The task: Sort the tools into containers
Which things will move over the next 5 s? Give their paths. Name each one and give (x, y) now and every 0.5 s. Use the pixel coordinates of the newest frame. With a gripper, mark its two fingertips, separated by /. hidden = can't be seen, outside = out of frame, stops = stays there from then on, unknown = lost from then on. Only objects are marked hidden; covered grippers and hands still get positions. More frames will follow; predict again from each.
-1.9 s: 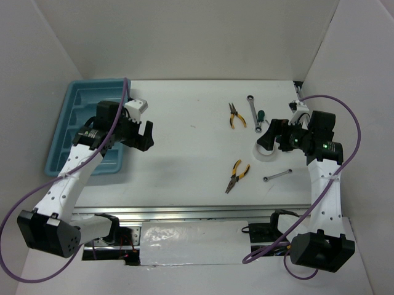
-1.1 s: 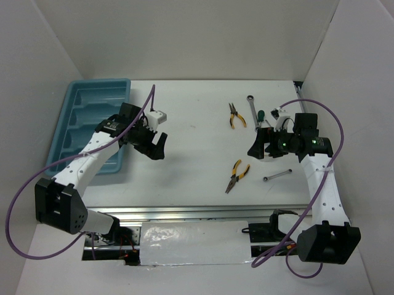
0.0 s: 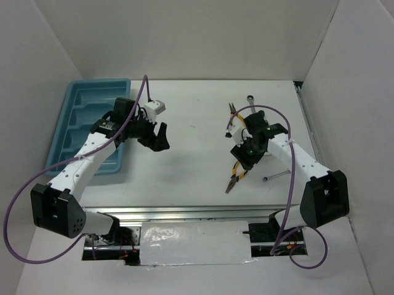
yellow and black pliers: (237, 175) (237, 175) (237, 175) (237, 175) (237, 175) (231, 173) (193, 138) (115, 81) (92, 80) (99, 88) (109, 96)
robot's left gripper: (157, 138)/(169, 146) (154, 138)/(168, 146) (171, 147)/(182, 156) (228, 154)/(239, 161) (231, 164)/(239, 168) (234, 168)/(234, 168) (204, 127)/(204, 127) (114, 61)/(114, 61) (81, 70)/(81, 70) (101, 76)/(101, 76) (98, 74)/(105, 80)
robot's right gripper: (244, 168)/(251, 160) (241, 169)/(246, 161) (245, 158)/(251, 152) (279, 146)/(289, 145) (282, 147)/(292, 148) (281, 146)/(291, 147) (279, 146)/(289, 146) (272, 144)/(282, 144) (268, 144)/(278, 144) (266, 144)/(276, 144) (264, 146)/(274, 146)

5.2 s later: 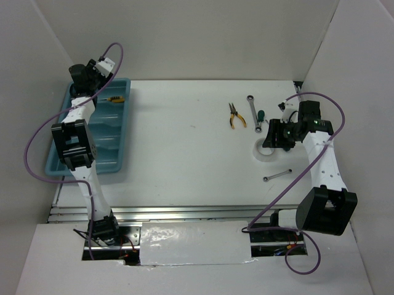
yellow needle-nose pliers: (236, 116) (236, 116) (236, 116) (236, 116) (234, 119) (214, 138) (178, 173) (180, 181) stops
robot's left gripper: (95, 68)/(105, 75) (94, 56)/(113, 62) (106, 99)/(125, 102) (104, 101)/(123, 102) (100, 102)/(118, 102) (92, 102)/(112, 101) (87, 103)/(104, 102) (95, 107)/(111, 110) (141, 123)/(148, 134) (178, 189)/(172, 201) (185, 187)/(181, 194)
robot's right gripper: (263, 145)/(273, 146) (239, 125)/(247, 125) (225, 124)/(234, 123) (228, 125)/(235, 124) (232, 126)/(232, 126) (213, 143)/(214, 143) (187, 187)/(187, 186) (183, 192)/(189, 178) (229, 139)/(244, 131) (243, 152)/(258, 149) (241, 153)/(255, 150)

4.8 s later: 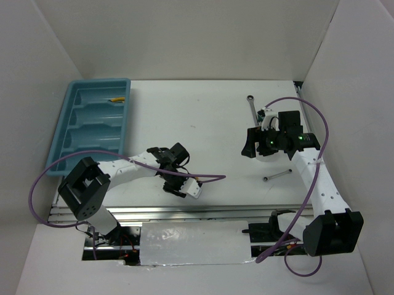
yellow needle-nose pliers: (182, 181) (179, 182) (179, 181) (179, 181) (179, 181) (168, 158) (152, 127) (114, 89) (102, 84) (103, 88) (108, 93)
robot's left gripper: (183, 188)/(179, 196) (187, 184)/(184, 189) (187, 179)/(183, 188) (192, 170)/(191, 181) (185, 178)/(186, 190) (185, 180)/(185, 189) (179, 178)/(180, 180) (121, 94)/(121, 96) (103, 93)/(103, 94) (108, 87)/(109, 93) (101, 71)/(107, 83)
robot's right gripper: (242, 152)/(256, 149) (240, 154)/(254, 151) (239, 154)/(253, 151) stops

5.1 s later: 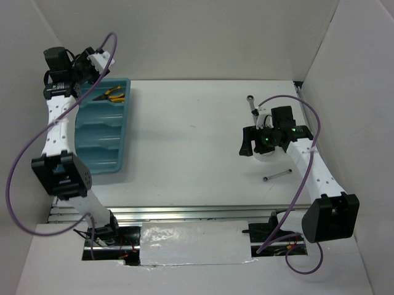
roll of clear tape: (265, 149) (265, 149) (265, 149) (248, 154) (201, 169) (196, 175) (196, 175) (195, 175) (165, 138) (110, 95) (69, 101)
robot's left gripper: (98, 58)/(106, 68) (130, 124)/(145, 133) (129, 132)/(145, 140) (125, 134)/(141, 141) (112, 134)/(130, 134) (112, 146)/(129, 142) (154, 154)/(169, 158) (183, 163)/(192, 170) (175, 151)/(177, 152) (75, 73)/(78, 73) (60, 97)/(62, 97)
robot's right gripper: (240, 153)/(254, 150) (259, 149)/(272, 145) (252, 154)/(263, 149) (242, 155)/(243, 154) (197, 182)/(197, 180) (191, 183)/(195, 163) (253, 139)/(275, 132) (263, 146)/(283, 145) (259, 146)/(279, 145) stops

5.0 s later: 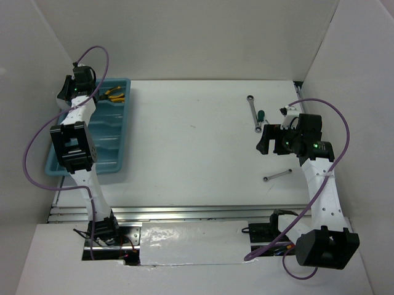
roll of clear tape: (67, 101) (86, 101) (94, 102) (95, 112) (95, 112) (95, 112) hidden hidden hidden hidden (95, 112)
long green screwdriver: (279, 137) (279, 137) (279, 137) (279, 137) (279, 137) (279, 137) (279, 137) (279, 137) (279, 136) (280, 129) (236, 104)
robot's left gripper: (59, 97)/(62, 97) (77, 103)/(80, 103) (82, 97)/(86, 98) (65, 92)/(86, 95) (91, 88)/(112, 93) (109, 110)/(128, 114) (113, 115)/(132, 119) (113, 115)/(132, 119) (113, 116)/(132, 119) (112, 118)/(131, 120) (119, 120)/(134, 122)
robot's right gripper: (257, 146)/(276, 145) (257, 146)/(276, 145) (257, 147)/(275, 146) (257, 146)/(275, 146) (265, 127)/(279, 129) (281, 138)/(299, 138) (282, 143)/(296, 140) (279, 140)/(288, 137) (281, 140)/(284, 139) (283, 138)/(287, 137) (223, 108)/(226, 106)

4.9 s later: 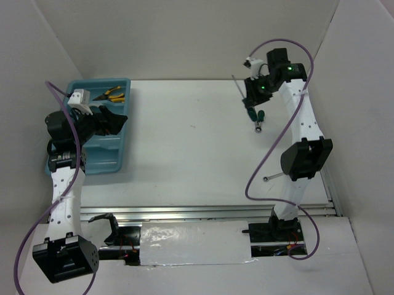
long green screwdriver: (246, 101) (198, 115) (158, 127) (134, 122) (98, 115) (83, 120) (87, 126) (94, 139) stops
robot's left gripper: (109, 115)/(126, 116) (153, 135)/(163, 141) (171, 140)/(179, 144) (168, 138)/(173, 140) (104, 115)/(109, 110) (102, 127)/(103, 120) (102, 128)/(102, 121) (103, 132)/(104, 116) (96, 109)/(105, 95) (99, 116)/(113, 105) (104, 117)/(120, 108)
robot's right gripper: (247, 107)/(250, 105) (180, 122)/(182, 121) (161, 135)/(163, 134) (160, 133)/(168, 128) (209, 109)/(221, 106) (209, 115)/(222, 111) (208, 114)/(221, 110) (208, 110)/(221, 106) (228, 96)/(240, 94) (260, 112)/(272, 113) (259, 116)/(272, 118)

